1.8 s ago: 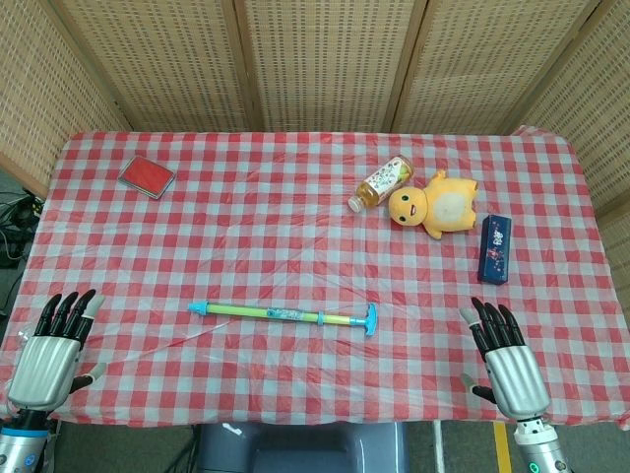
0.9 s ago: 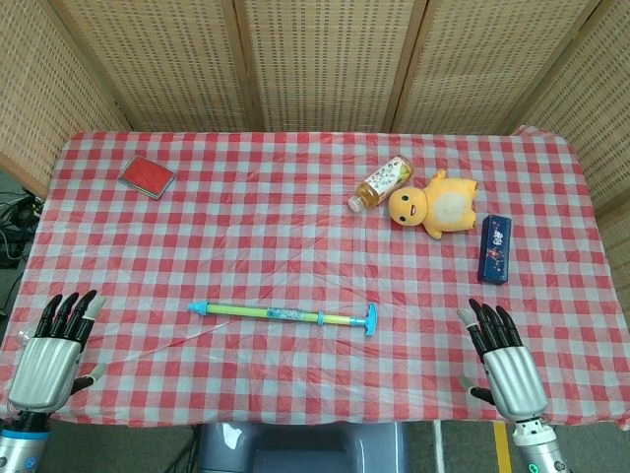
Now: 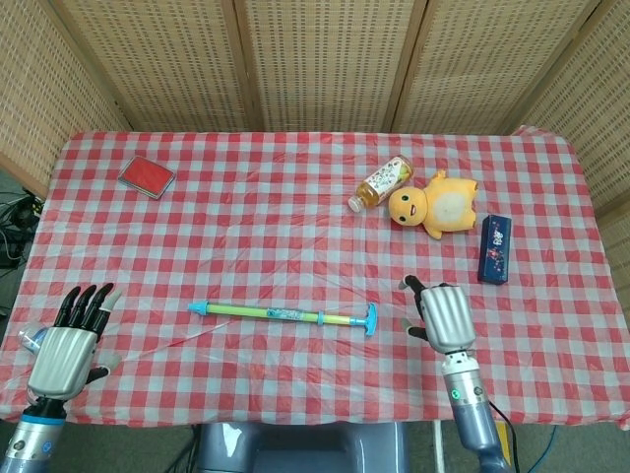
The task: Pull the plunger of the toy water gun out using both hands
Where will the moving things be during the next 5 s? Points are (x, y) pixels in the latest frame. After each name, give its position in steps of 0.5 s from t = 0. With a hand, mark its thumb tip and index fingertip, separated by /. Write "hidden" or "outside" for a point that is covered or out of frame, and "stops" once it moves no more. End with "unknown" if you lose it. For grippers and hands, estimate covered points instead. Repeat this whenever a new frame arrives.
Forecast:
green and blue toy water gun: (285, 314) (285, 314) (285, 314) (285, 316) (282, 328) (280, 307) (278, 283) (280, 267) (282, 262) stops
left robot hand: (119, 358)/(119, 293) (110, 359)/(108, 292) (103, 360)/(99, 291) (103, 359)/(99, 291) (103, 358)/(99, 290) (115, 344)/(114, 275) (139, 298)/(144, 227) (170, 259)/(182, 190) (189, 253)/(205, 191) (198, 259)/(213, 207) (202, 265)/(217, 228)
right robot hand: (405, 322)/(402, 286) (381, 329)/(375, 297) (363, 335)/(356, 306) (362, 337)/(356, 310) (360, 338)/(353, 317) (361, 318)/(355, 297) (359, 297)/(355, 276) (359, 283)/(356, 262) (361, 279)/(357, 258) stops

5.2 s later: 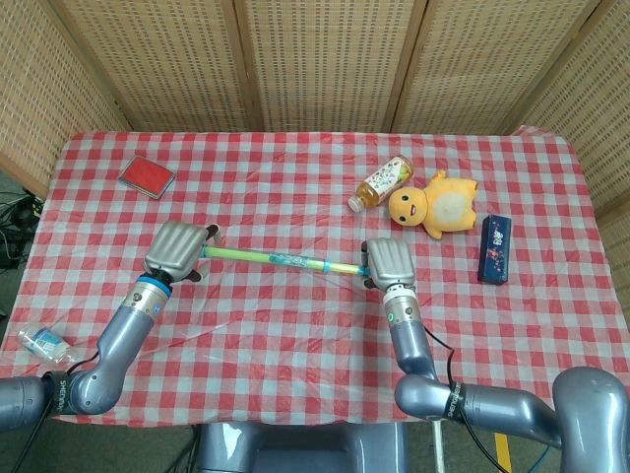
green and blue toy water gun: (287, 260) (290, 259) (289, 260) (292, 261) (291, 264) (291, 265) (291, 264) (295, 262) (300, 262) (316, 280) (323, 284)
left robot hand: (204, 268)/(218, 237) (206, 266)/(216, 238) (211, 262)/(219, 237) (214, 263)/(222, 239) (204, 275)/(210, 250) (185, 281)/(191, 256) (170, 285)/(175, 260) (168, 282)/(173, 259) (171, 281)/(177, 256) (168, 294)/(179, 236) (161, 300)/(166, 236)
right robot hand: (366, 279)/(363, 257) (369, 278)/(366, 257) (369, 280)/(366, 259) (372, 280)/(368, 259) (382, 273)/(380, 253) (400, 269)/(399, 247) (414, 262)/(415, 241) (427, 259)/(430, 240) (434, 261)/(436, 240) (442, 267)/(448, 211) (452, 276)/(457, 209)

